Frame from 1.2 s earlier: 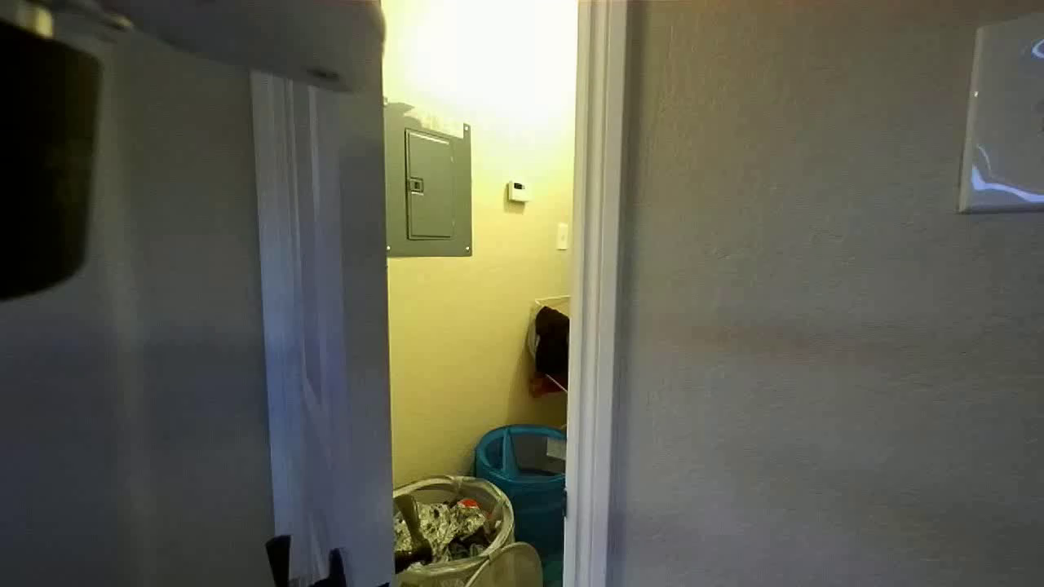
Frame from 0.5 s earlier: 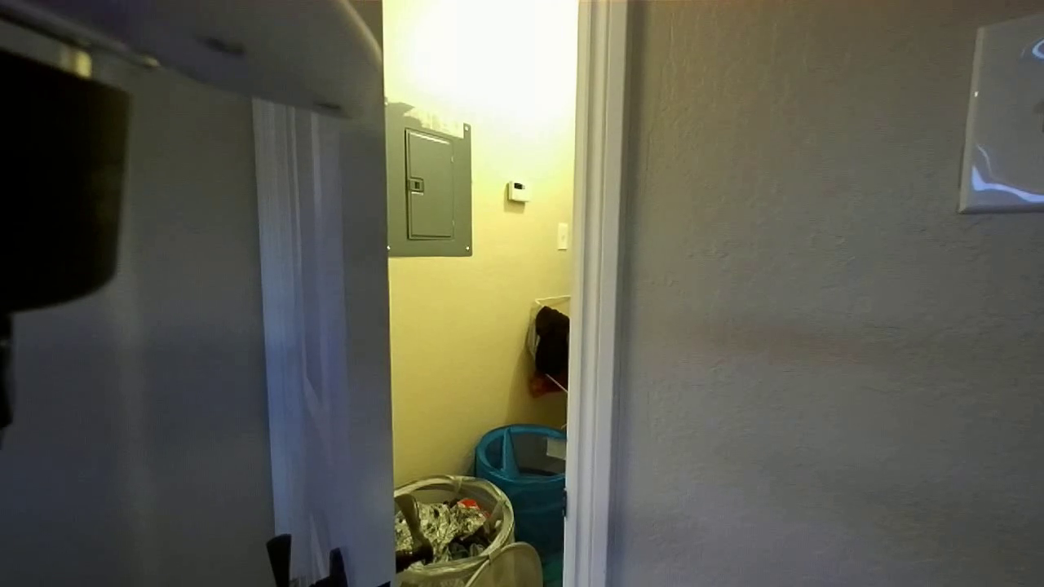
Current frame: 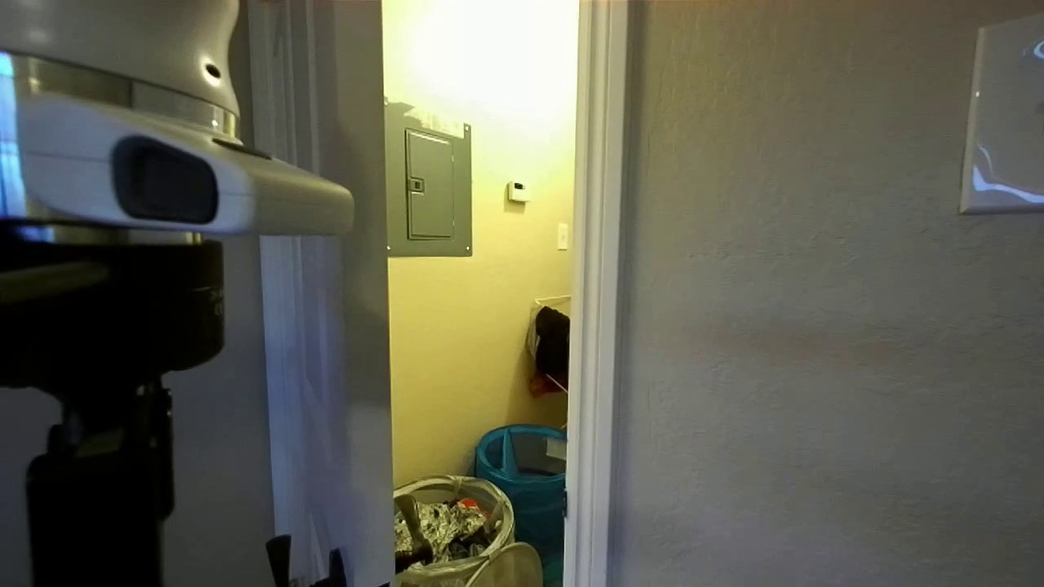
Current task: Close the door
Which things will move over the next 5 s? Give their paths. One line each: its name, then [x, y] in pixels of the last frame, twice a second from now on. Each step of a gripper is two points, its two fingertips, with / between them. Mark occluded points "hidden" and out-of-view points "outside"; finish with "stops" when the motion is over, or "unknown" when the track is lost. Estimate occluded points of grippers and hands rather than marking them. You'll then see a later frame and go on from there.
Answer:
white paneled door: [341, 293] [341, 293] [341, 293] [341, 293] [356, 293] [374, 293] [390, 293] [403, 293] [416, 293] [424, 293] [426, 293]
black robot gripper: outside [284, 520]/[276, 502] [290, 452]/[283, 437] [297, 380]/[290, 368] [338, 359]/[331, 347] [388, 351]/[379, 339] [434, 341]/[422, 331] [474, 331]/[458, 322] [514, 320]/[495, 313] [539, 313]/[517, 307] [535, 324]/[514, 314]

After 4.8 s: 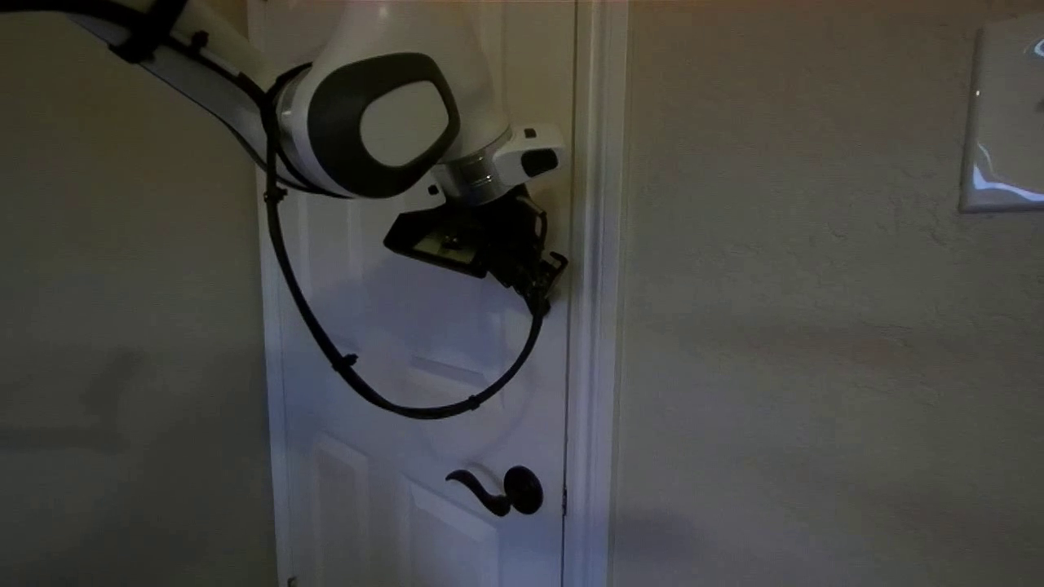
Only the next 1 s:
black robot gripper: [543, 311]/[520, 305] [522, 344]/[505, 328] [435, 406]/[403, 391]

